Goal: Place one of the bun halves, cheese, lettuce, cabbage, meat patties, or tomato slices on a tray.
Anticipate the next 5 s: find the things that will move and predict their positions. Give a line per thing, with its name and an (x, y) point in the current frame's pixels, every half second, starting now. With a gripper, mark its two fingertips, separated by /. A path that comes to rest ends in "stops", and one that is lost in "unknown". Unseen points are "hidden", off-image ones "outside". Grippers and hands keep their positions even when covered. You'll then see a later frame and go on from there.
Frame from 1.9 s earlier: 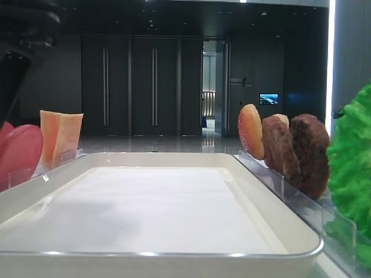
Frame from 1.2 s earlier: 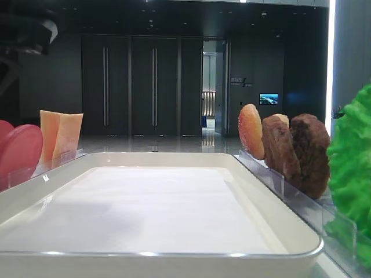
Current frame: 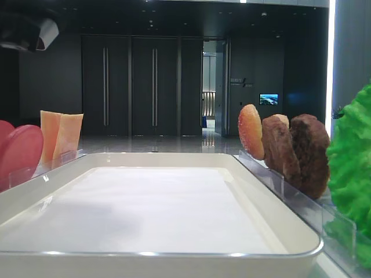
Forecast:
bun half: hidden hidden hidden (3, 78) (71, 105) (141, 134) (142, 151) (140, 168) (136, 185) (124, 202) (120, 213)
black robot gripper: outside outside outside outside outside (133, 103)/(111, 114) (132, 119)/(106, 136) (132, 136)/(100, 158) (130, 150)/(91, 178) (120, 147)/(63, 184) (93, 97)/(36, 127)

